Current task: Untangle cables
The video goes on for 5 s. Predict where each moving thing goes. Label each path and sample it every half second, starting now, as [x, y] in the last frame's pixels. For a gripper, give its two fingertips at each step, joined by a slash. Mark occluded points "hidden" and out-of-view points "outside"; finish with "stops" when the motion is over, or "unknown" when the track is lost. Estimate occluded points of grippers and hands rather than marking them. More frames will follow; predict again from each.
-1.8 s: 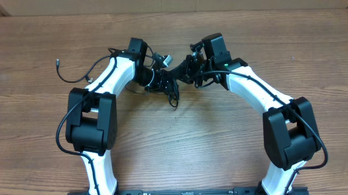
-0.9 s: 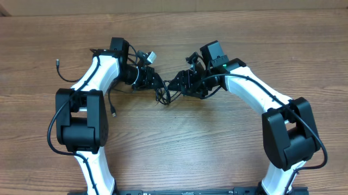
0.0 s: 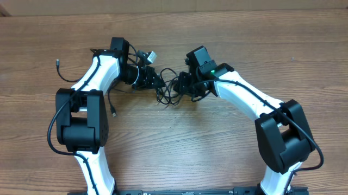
black cable with silver plug: [134, 82] [137, 83] [141, 85] [142, 85] [142, 85] [145, 86] [145, 83] [145, 83] [144, 83] [149, 87] [151, 89]
black cable with dark plug: [151, 92] [154, 93] [157, 93] [159, 94] [160, 94] [161, 94] [161, 92] [161, 92] [160, 92] [164, 96] [166, 98]
robot's left gripper: [164, 85]/[164, 85] [169, 84]/[170, 84] [150, 88]/[157, 87] [127, 93]/[149, 90] [151, 89]/[165, 88] [147, 82]/[159, 81] [148, 84]/[168, 84] [144, 85]/[164, 84] [144, 84]/[166, 83] [146, 84]/[168, 83] [154, 89]/[171, 89]
robot's right gripper: [176, 89]/[181, 90] [199, 91]/[203, 92] [199, 90]/[207, 93] [188, 87]/[200, 93] [178, 98]/[192, 103] [182, 98]/[195, 103] [203, 104]/[220, 112] [193, 103]/[203, 109] [188, 105]/[197, 114] [199, 120]/[209, 130] [202, 124]/[212, 133]

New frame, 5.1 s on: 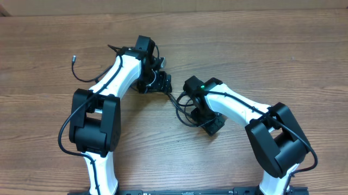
black cable with silver plug: [151, 89] [153, 90] [154, 89] [150, 89] [139, 90] [141, 89] [145, 89] [149, 88] [145, 87] [136, 86] [147, 87]
black cable with dark plug: [166, 98] [168, 100] [168, 100] [164, 100] [155, 101] [155, 100] [156, 99] [157, 98] [156, 98] [152, 97] [160, 99]
robot's left gripper: [155, 92]/[171, 91] [171, 98]/[182, 97] [170, 95]/[172, 95] [165, 95]/[165, 95] [139, 88]/[140, 88] [144, 85]/[144, 85] [157, 89]/[157, 89] [165, 88]/[165, 88] [147, 84]/[147, 84] [138, 90]/[138, 90] [161, 93]/[161, 93]
robot's right gripper: [202, 124]/[212, 133] [200, 123]/[211, 133] [199, 122]/[209, 132] [203, 126]/[207, 128] [206, 118]/[206, 118] [201, 114]/[211, 120] [190, 100]/[208, 110] [189, 100]/[212, 110] [197, 99]/[219, 110] [180, 91]/[201, 98] [193, 108]/[216, 116]

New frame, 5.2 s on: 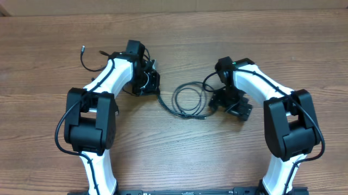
black cable with silver plug: [152, 88] [152, 90] [150, 91] [155, 89] [174, 90] [182, 90] [173, 87] [165, 84] [162, 83] [160, 82] [157, 82]
black cable with dark plug: [163, 100] [169, 102] [170, 103] [175, 100] [188, 100] [191, 101] [185, 100] [179, 100] [177, 99] [177, 98] [173, 100]
robot's left gripper: [158, 92]/[158, 92] [145, 91]/[145, 91] [145, 91]/[146, 91] [145, 91]/[146, 91] [151, 90]/[151, 90] [171, 88]/[171, 88] [164, 86]/[172, 88] [133, 90]/[153, 90] [115, 89]/[138, 85] stops
robot's right gripper: [219, 112]/[242, 121] [245, 115]/[269, 123] [204, 96]/[228, 101] [217, 103]/[241, 106] [257, 102]/[276, 117] [260, 99]/[278, 117] [222, 104]/[244, 115] [201, 102]/[223, 112] [177, 120]/[196, 125] [195, 88]/[216, 96] [189, 95]/[210, 103]

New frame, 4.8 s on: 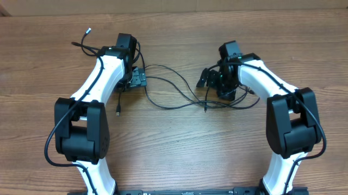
black cable with silver plug: [160, 81] [153, 83] [149, 88] stops
black cable with dark plug: [177, 97] [167, 102] [162, 109] stops
robot's left gripper: [114, 88]/[139, 84] [114, 88]/[139, 84] [115, 88]/[139, 84] [115, 88]/[139, 84] [115, 88]/[140, 84] [119, 88]/[143, 83] [120, 88]/[144, 83] [125, 86]/[149, 82] [153, 86]/[153, 86] [156, 88]/[159, 87] [155, 88]/[161, 87]
robot's right gripper: [198, 88]/[218, 97] [170, 105]/[192, 111] [167, 109]/[191, 111] [215, 101]/[239, 110] [207, 105]/[229, 116] [186, 90]/[207, 100] [210, 96]/[231, 109] stops

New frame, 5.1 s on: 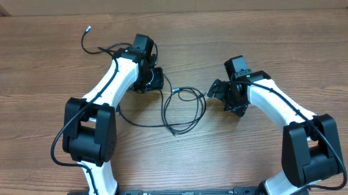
robot's left gripper: [155, 88]/[161, 87] [156, 88]/[160, 87] [158, 87]/[158, 87] [158, 87]/[158, 87] [158, 88]/[158, 88] [158, 87]/[158, 87] [159, 84]/[159, 84] [157, 86]/[157, 86] [154, 88]/[161, 86] [147, 87]/[170, 81] [147, 87]/[170, 80]

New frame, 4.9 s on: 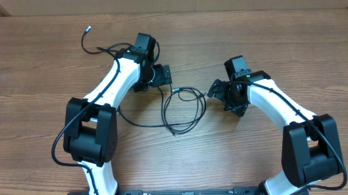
robot's left gripper: [147, 87]/[169, 80] [145, 87]/[168, 80] [146, 87]/[168, 80] [163, 86]/[166, 85] [165, 85]/[165, 85] [165, 85]/[165, 85] [164, 86]/[165, 85] [164, 86]/[165, 85] [164, 86]/[165, 85] [162, 85]/[164, 85] [154, 83]/[157, 82]

